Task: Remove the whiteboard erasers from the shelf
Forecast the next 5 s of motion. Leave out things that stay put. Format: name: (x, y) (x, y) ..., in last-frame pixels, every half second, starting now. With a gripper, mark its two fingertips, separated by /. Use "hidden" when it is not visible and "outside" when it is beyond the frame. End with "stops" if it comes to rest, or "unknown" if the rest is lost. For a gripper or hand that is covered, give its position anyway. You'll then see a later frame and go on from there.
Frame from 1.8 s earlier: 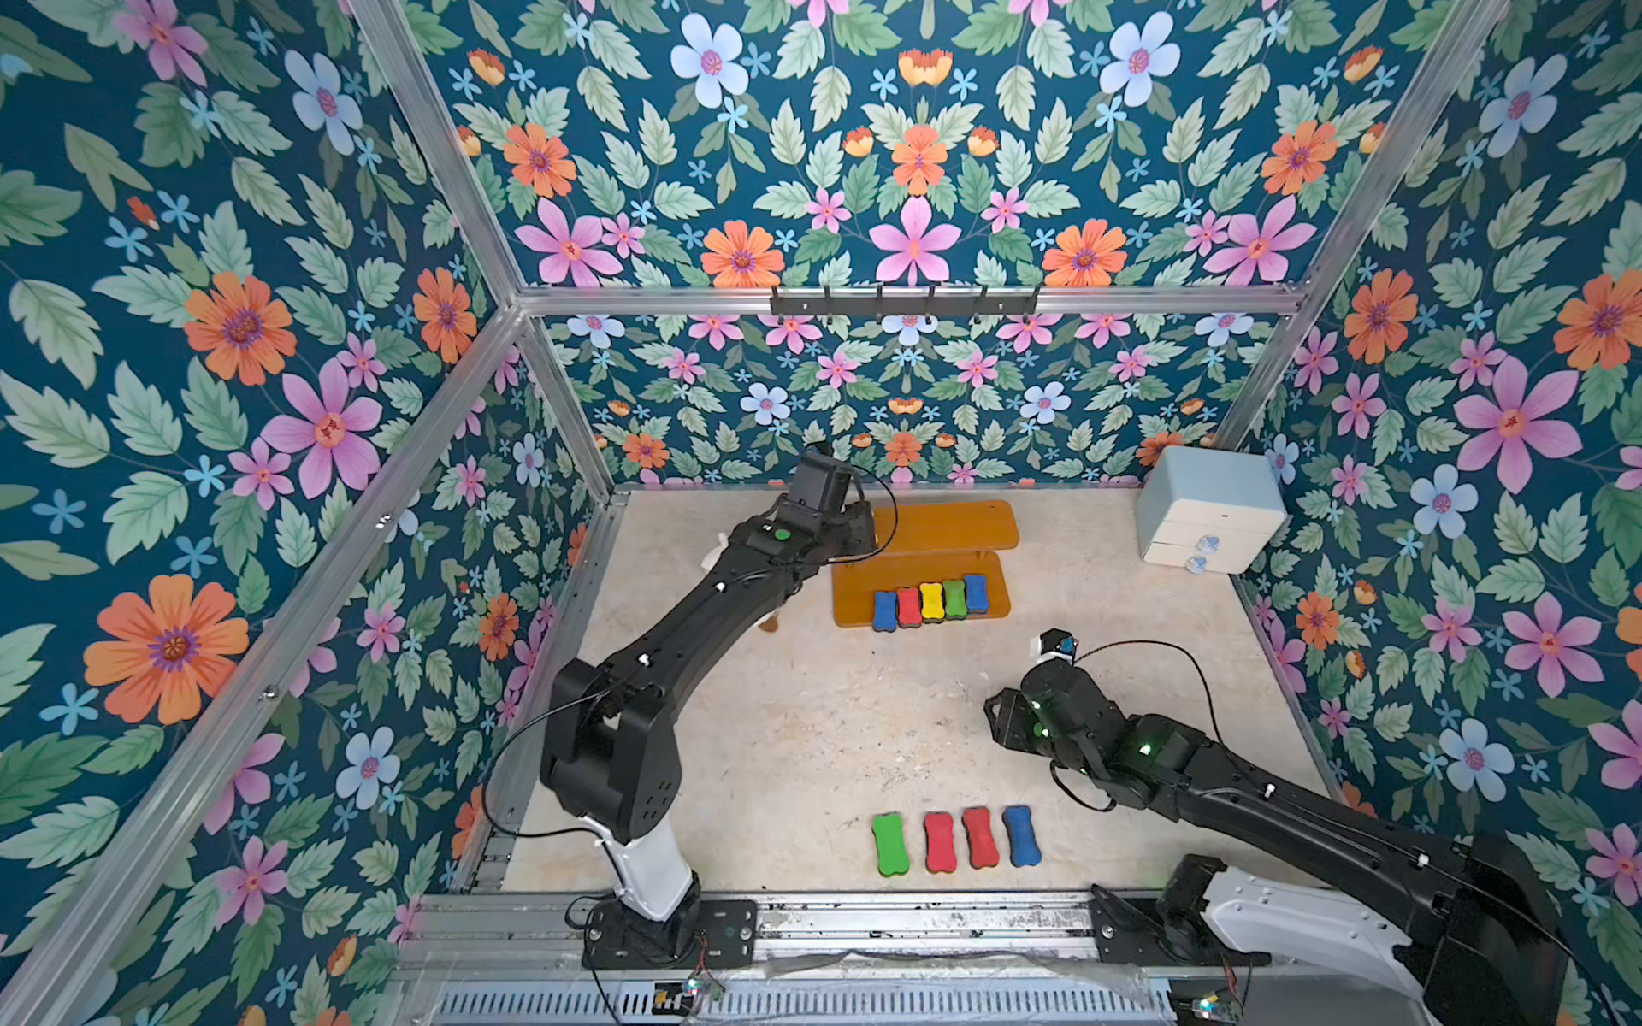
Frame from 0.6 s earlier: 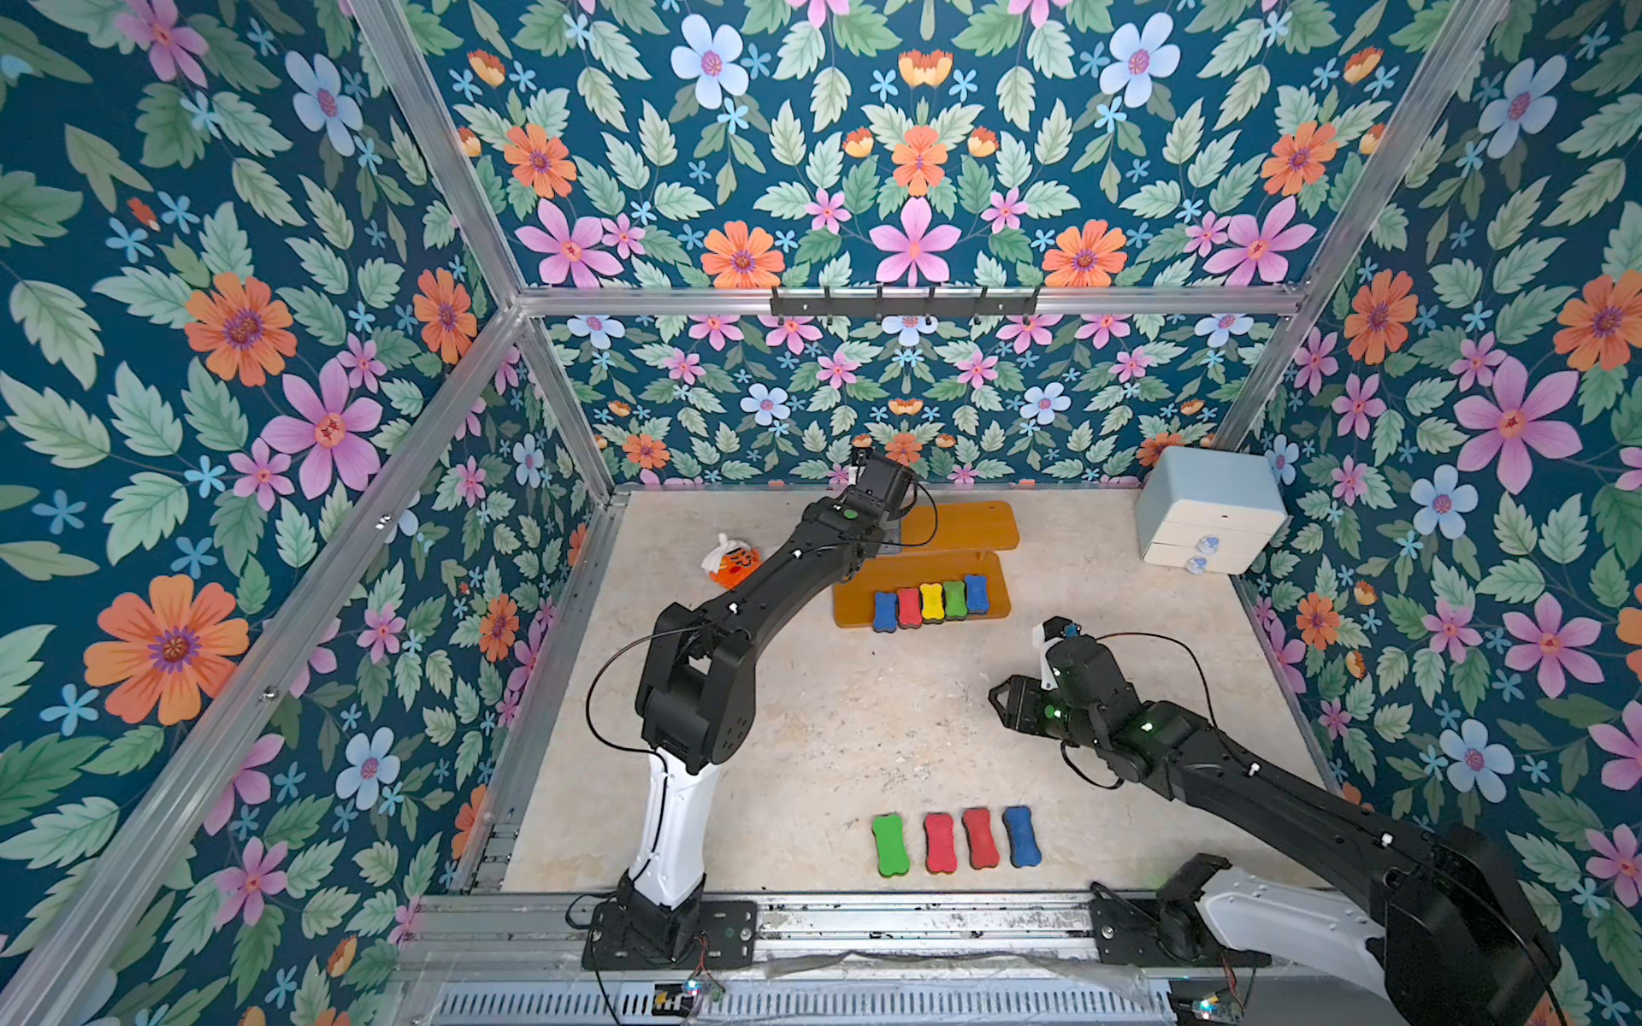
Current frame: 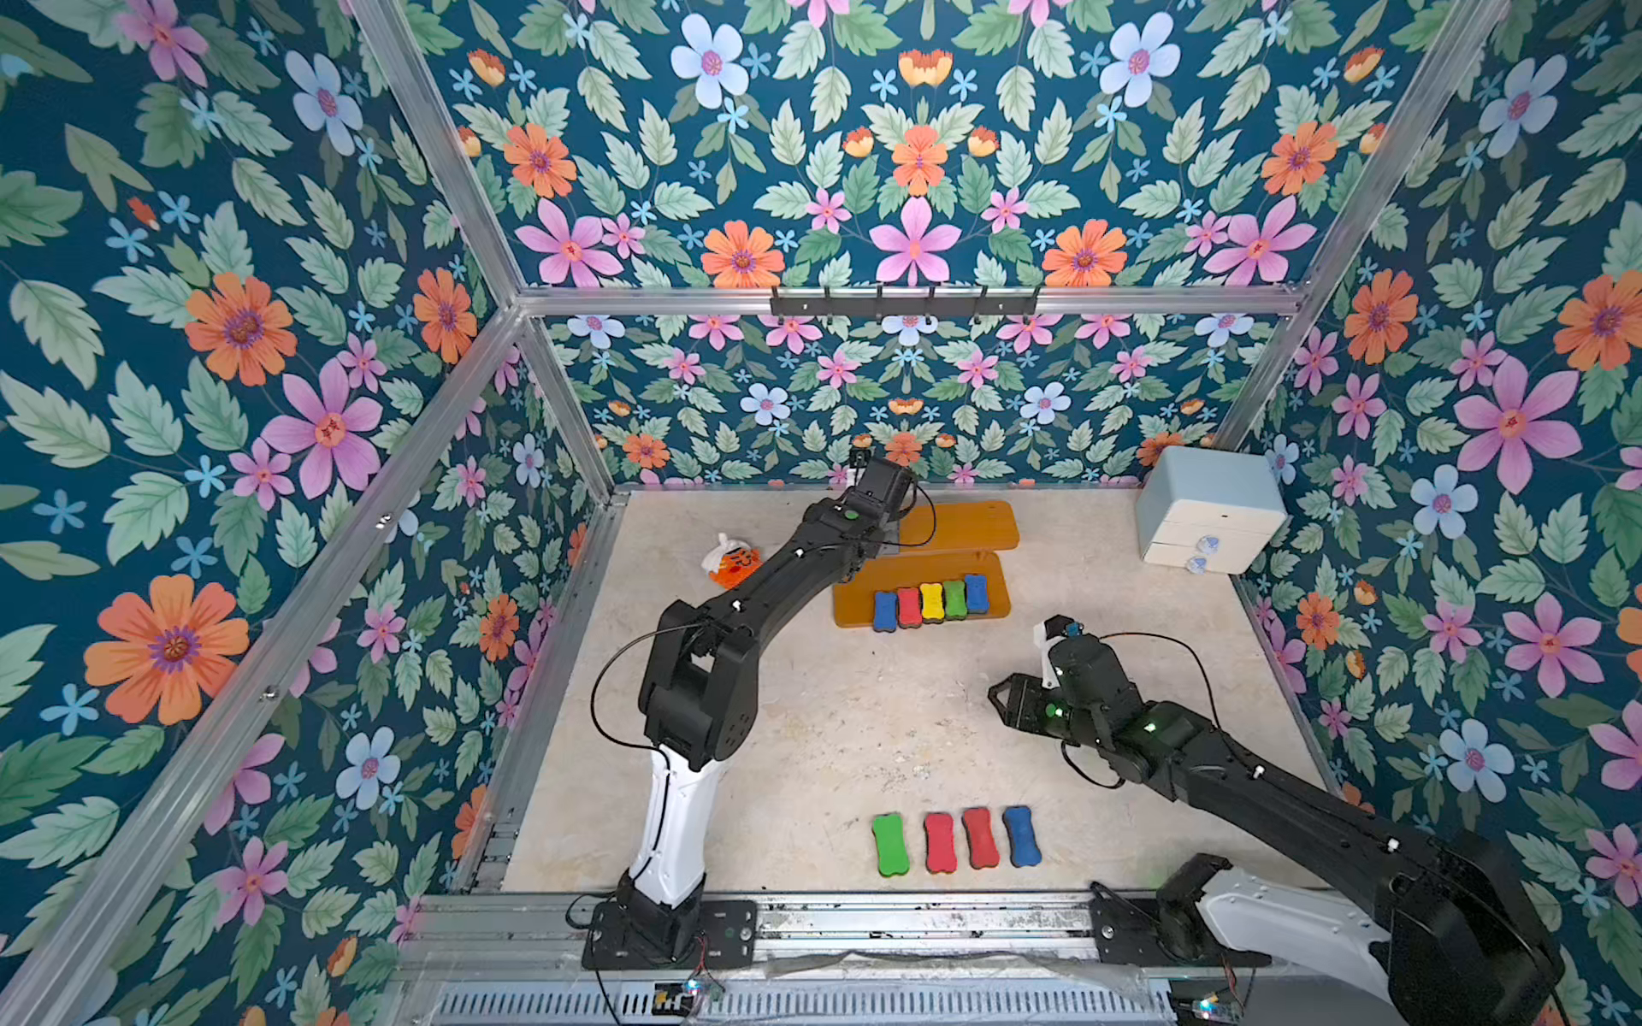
robot's left gripper: (846, 530)/(874, 530) (847, 528)/(871, 527) (852, 527)/(858, 527) (840, 616)/(851, 616) (837, 783)/(849, 783) (833, 827)/(846, 827) (828, 836)/(857, 836) (828, 820)/(887, 822) (809, 747)/(858, 741) (795, 572)/(840, 558) (825, 548)/(857, 534)
robot's right gripper: (988, 695)/(1013, 700) (989, 693)/(1014, 698) (987, 686)/(1011, 692) (991, 662)/(1012, 667) (994, 650)/(1015, 655) (996, 649)/(1019, 654) (990, 645)/(1014, 649) (984, 628)/(1008, 632) (994, 613)/(1021, 619) (1030, 528)/(1054, 539) (1005, 510)/(1028, 520)

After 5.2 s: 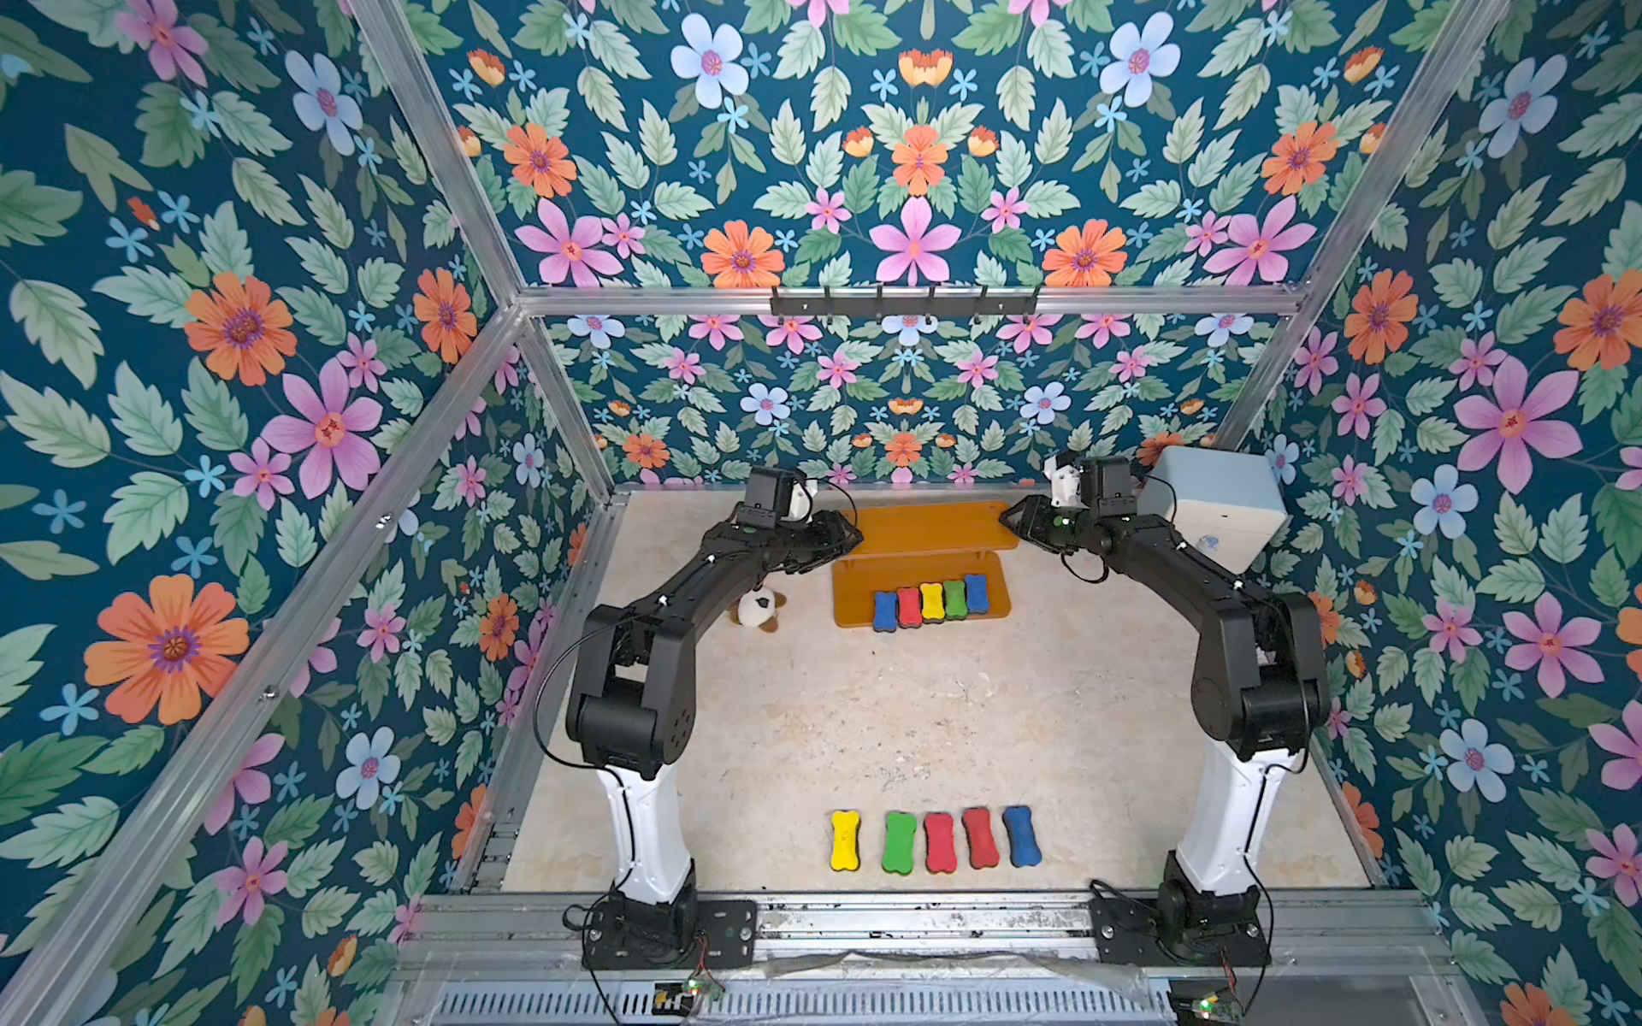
robot's left gripper: (835, 549)/(860, 537) (835, 562)/(854, 552) (838, 583)/(860, 571) (807, 566)/(837, 548) (816, 565)/(835, 554) (821, 568)/(837, 558) (823, 569)/(838, 560) (824, 570)/(839, 560) (822, 571)/(841, 559) stops
robot's right gripper: (1003, 516)/(1018, 523) (994, 511)/(1005, 516) (982, 503)/(995, 509) (1018, 495)/(1036, 505) (1013, 579)/(1024, 587) (986, 573)/(995, 580) (974, 570)/(983, 576) (969, 576)/(979, 582) (970, 581)/(979, 586) (976, 583)/(981, 586) (989, 599)/(992, 601)

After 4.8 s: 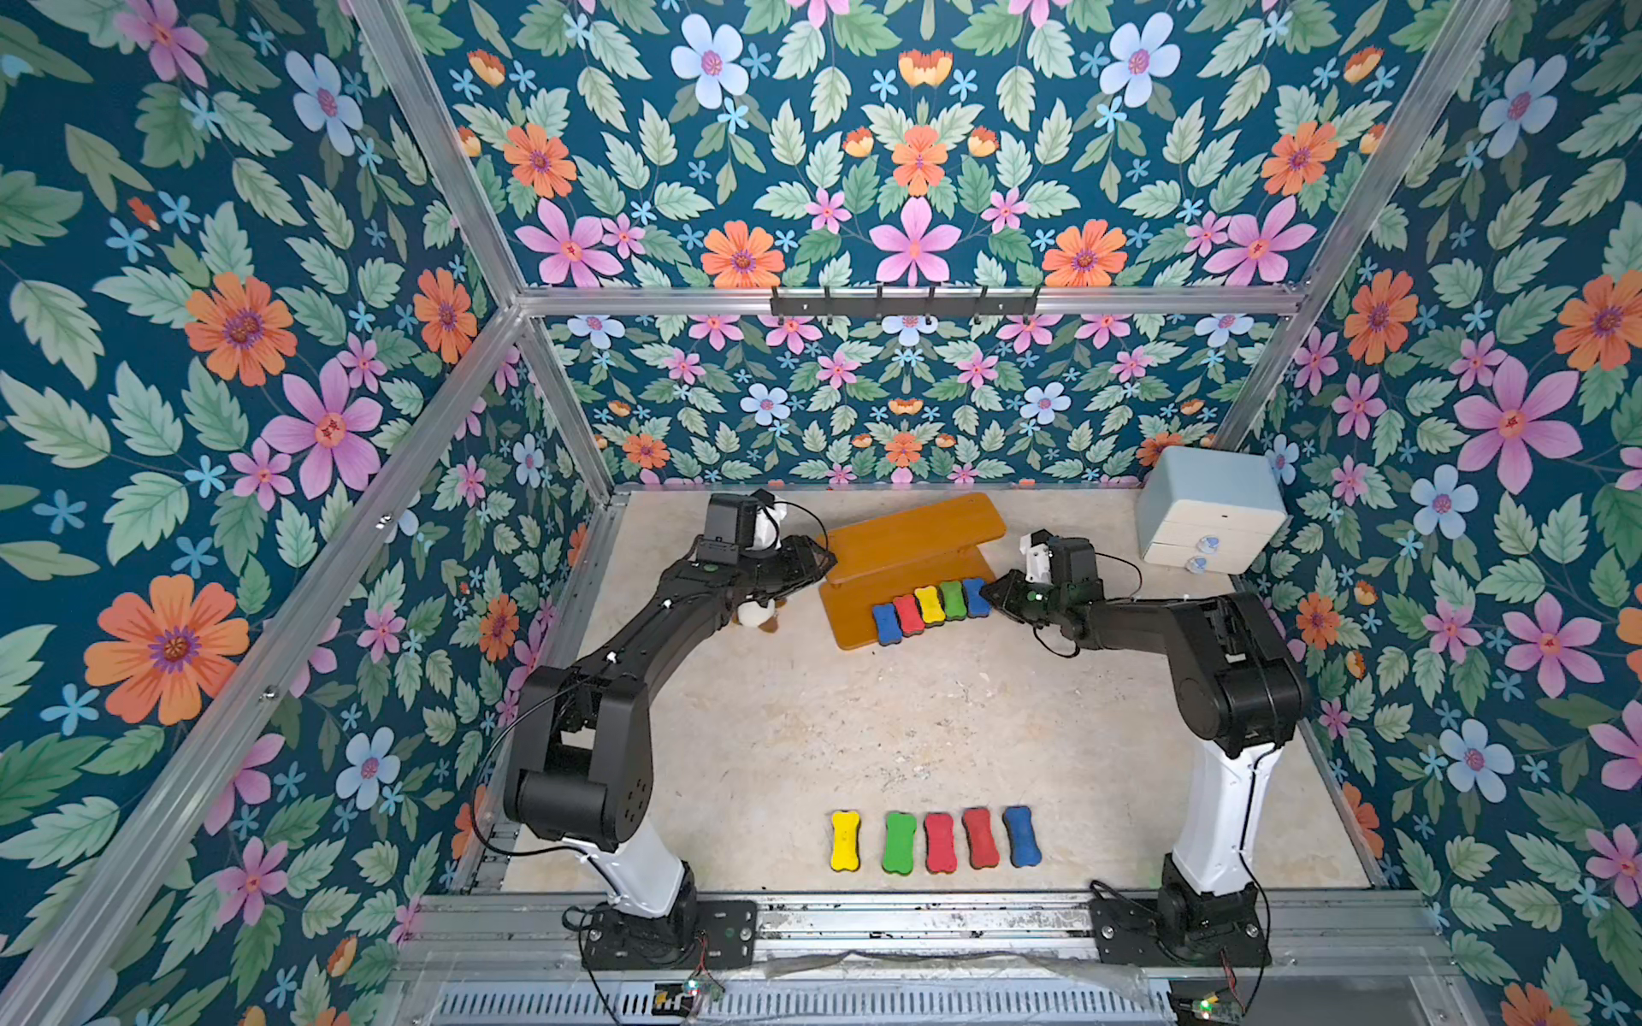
blue eraser: (977, 598) (990, 628) (992, 710) (1008, 739) stops
robot's right gripper: (982, 591)/(986, 593) (998, 622)/(1002, 624) (995, 709)/(999, 711) (1015, 739)/(1019, 740) (1010, 727)/(1019, 730) (990, 646)/(1000, 650) (979, 603)/(990, 610) (968, 597)/(979, 603) (963, 592)/(973, 598) stops

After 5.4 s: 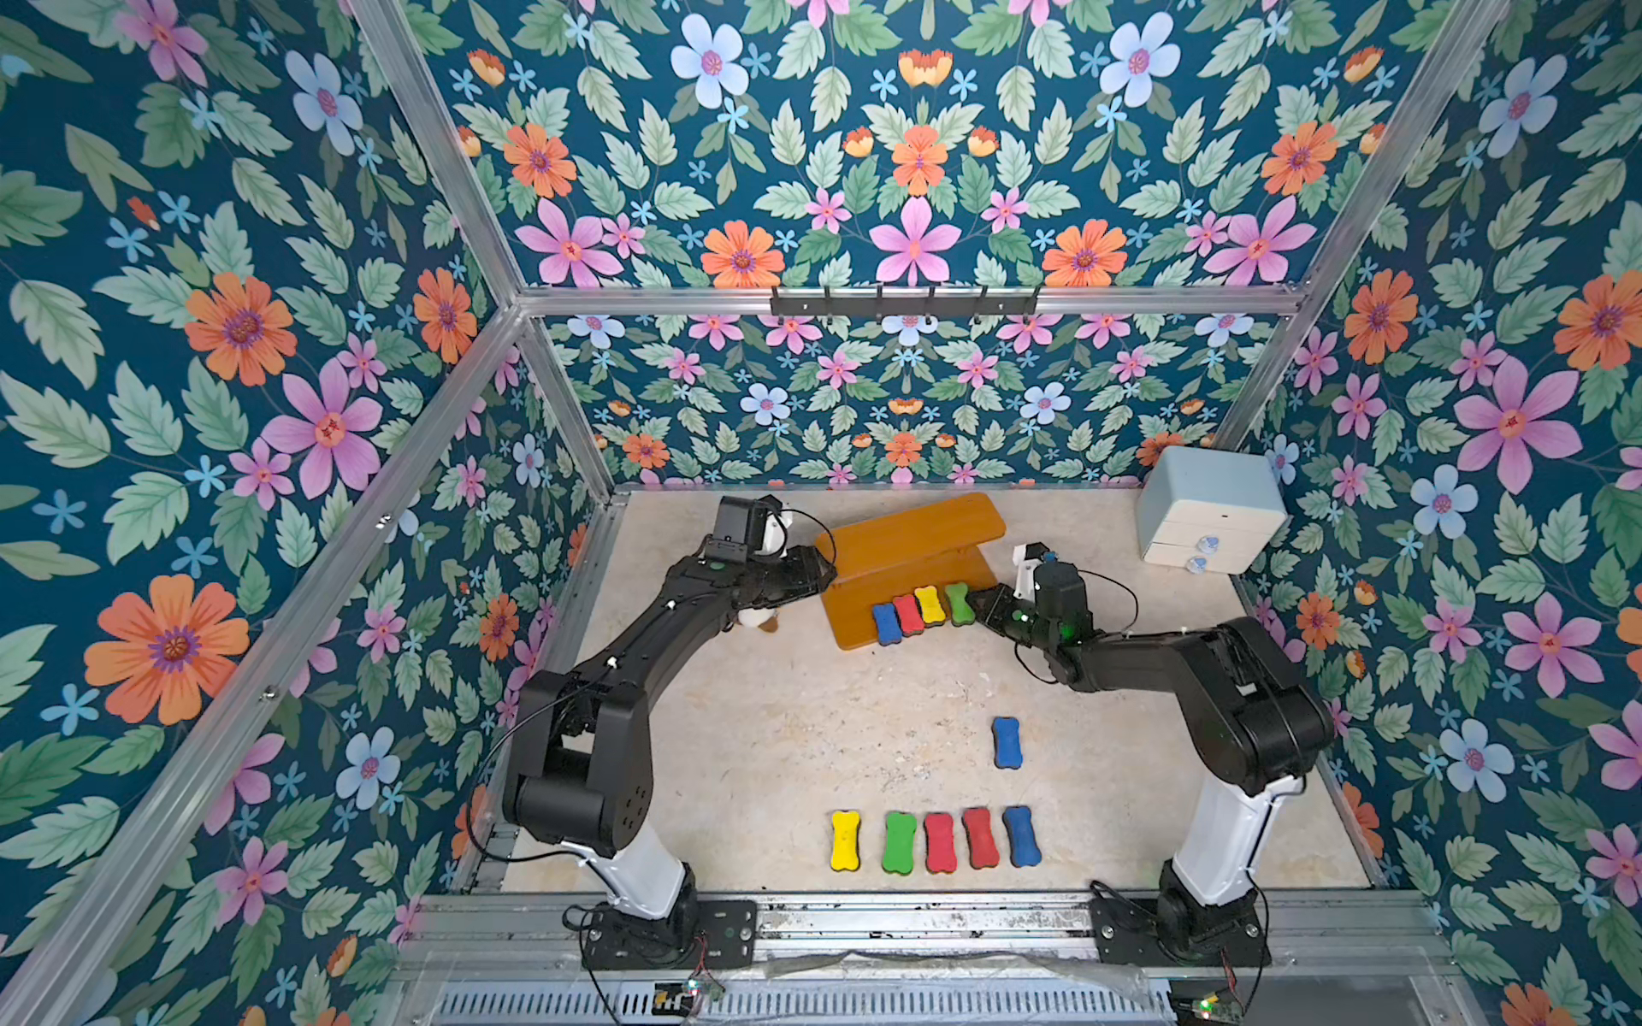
green eraser: (960, 603) (954, 711) (965, 744) stops
yellow eraser: (929, 605) (929, 605) (929, 605) (929, 605) (929, 605) (929, 605) (929, 605) (929, 605) (931, 608) (939, 613) (936, 680)
robot's left gripper: (807, 583)/(836, 573) (809, 593)/(839, 585) (810, 593)/(840, 585) (807, 595)/(841, 586) (806, 553)/(836, 545) (804, 536)/(833, 529) (805, 551)/(834, 544) (810, 555)/(838, 548) (812, 557)/(839, 550) (806, 565)/(834, 558) (801, 604)/(830, 596)
robot's right gripper: (969, 596)/(970, 597) (965, 702)/(966, 703) (976, 740)/(977, 741) (971, 730)/(980, 734) (973, 661)/(984, 667) (957, 614)/(968, 621) (944, 600)/(954, 606) (936, 595)/(946, 601) (940, 601)/(943, 604) (949, 603)/(950, 604) (942, 679)/(943, 679)

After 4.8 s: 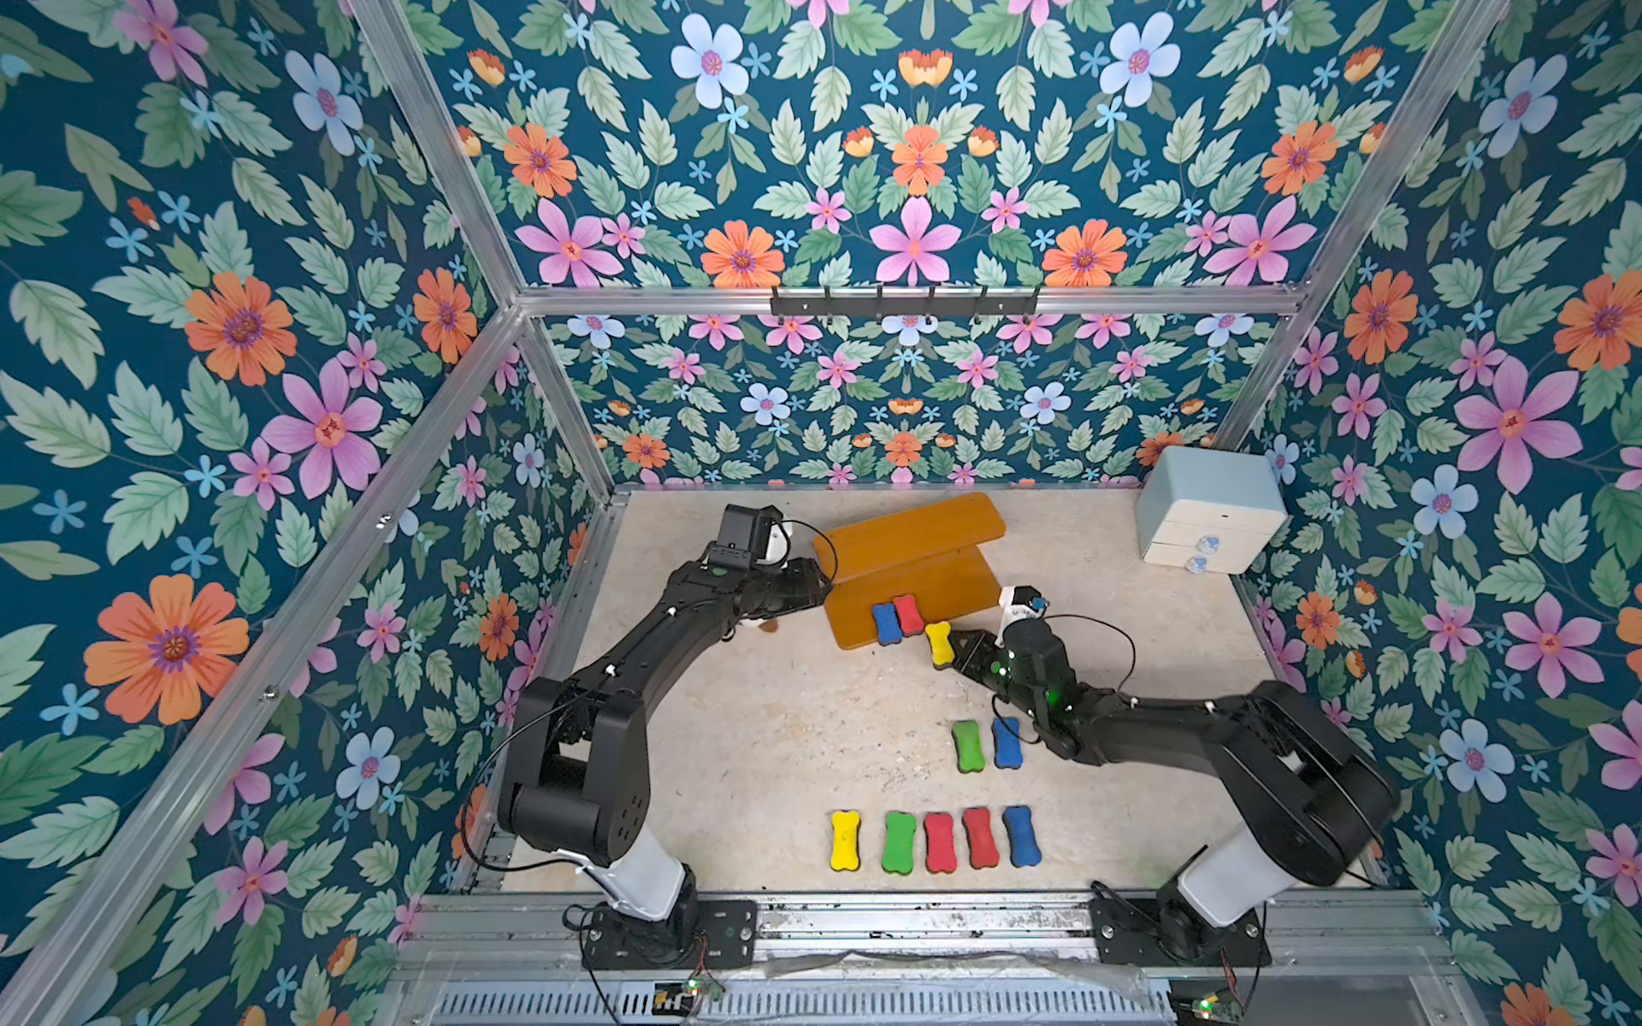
yellow eraser: (942, 644) (929, 734) (930, 744) stops
red eraser: (908, 616) (908, 616) (908, 616) (908, 616) (908, 616) (908, 616) (908, 616) (908, 616) (910, 616) (912, 627) (883, 693)
robot's left gripper: (800, 595)/(829, 587) (805, 602)/(834, 594) (805, 599)/(834, 592) (801, 596)/(833, 587) (802, 547)/(831, 539) (809, 555)/(834, 548) (815, 557)/(838, 550) (816, 559)/(839, 552) (818, 559)/(840, 552) (810, 562)/(834, 555) (790, 620)/(817, 612)
robot's right gripper: (951, 635)/(952, 635) (939, 726)/(940, 726) (943, 745)/(944, 746) (934, 731)/(944, 736) (949, 646)/(961, 652) (931, 610)/(942, 615) (921, 607)/(933, 613) (913, 603)/(925, 609) (915, 609)/(919, 611) (926, 611)/(927, 611) (896, 682)/(897, 682)

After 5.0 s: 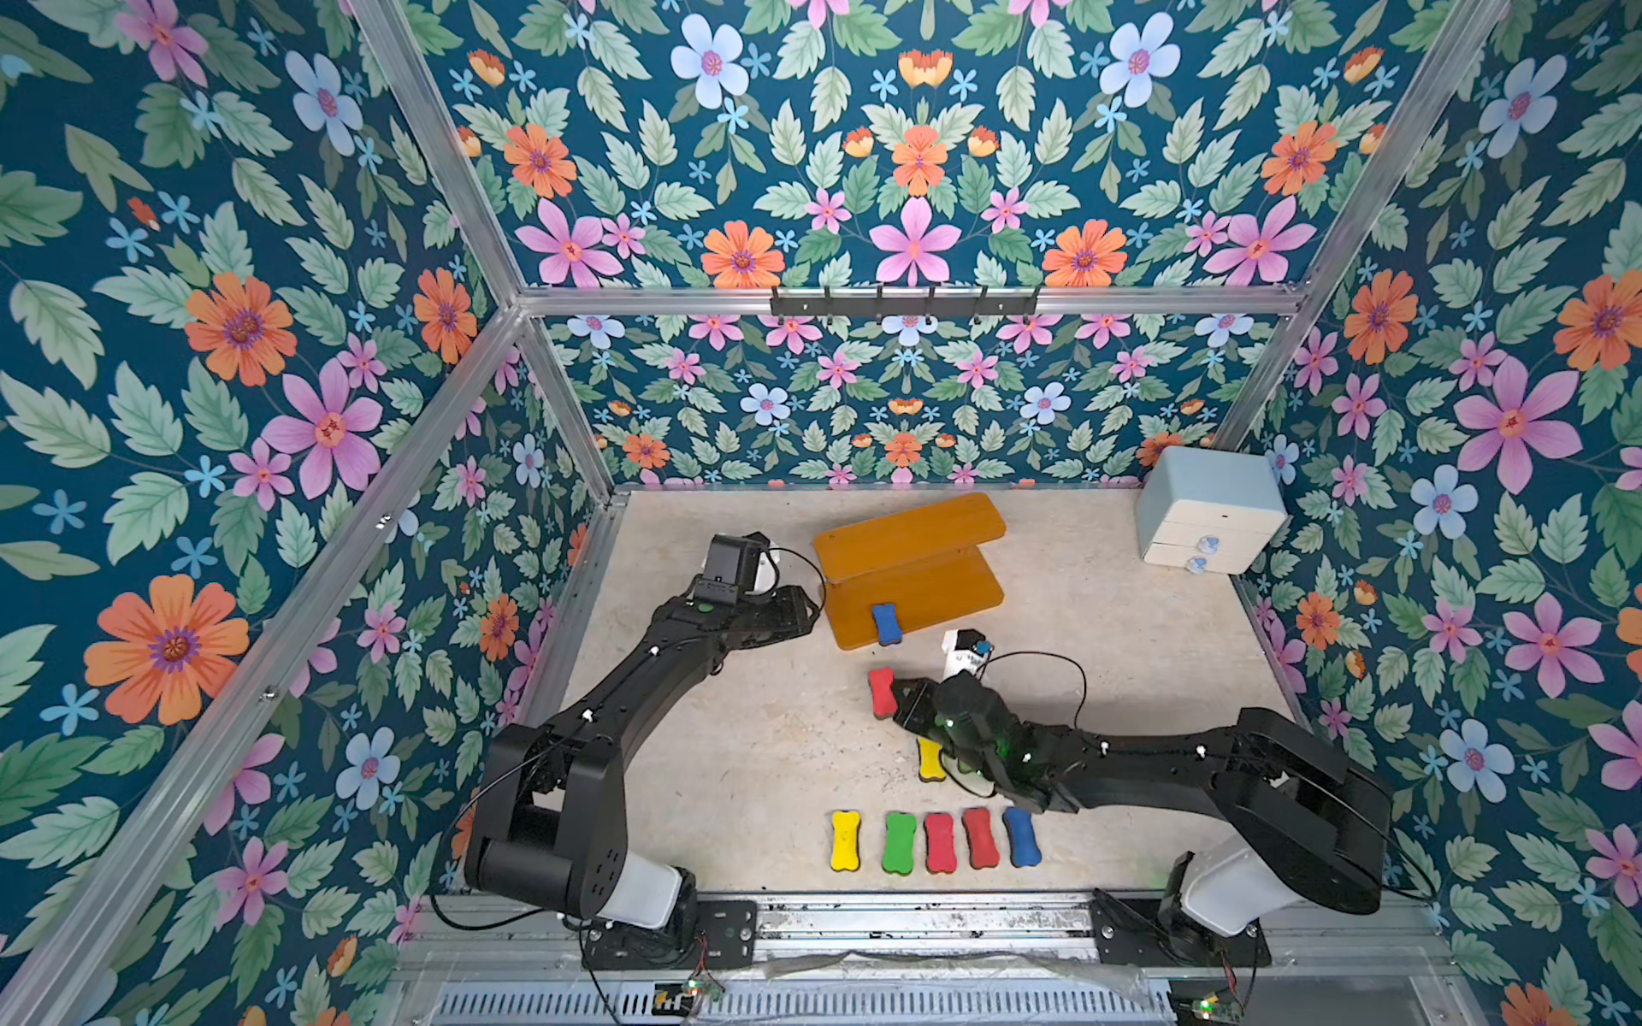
red eraser: (883, 693) (883, 736) (886, 741) stops
robot's left gripper: (790, 620)/(817, 612) (790, 618)/(817, 611) (790, 618)/(817, 611) (791, 617)/(818, 610) (791, 615)/(818, 609) (794, 561)/(822, 554) (796, 550)/(822, 542) (809, 557)/(827, 551) stops
robot's right gripper: (896, 681)/(897, 682) (892, 728)/(894, 728) (906, 748)/(907, 748) (903, 746)/(907, 748) (896, 736)/(907, 741) (909, 667)/(924, 672) (914, 613)/(928, 618) (899, 609)/(912, 613) (892, 608)/(904, 612) stops

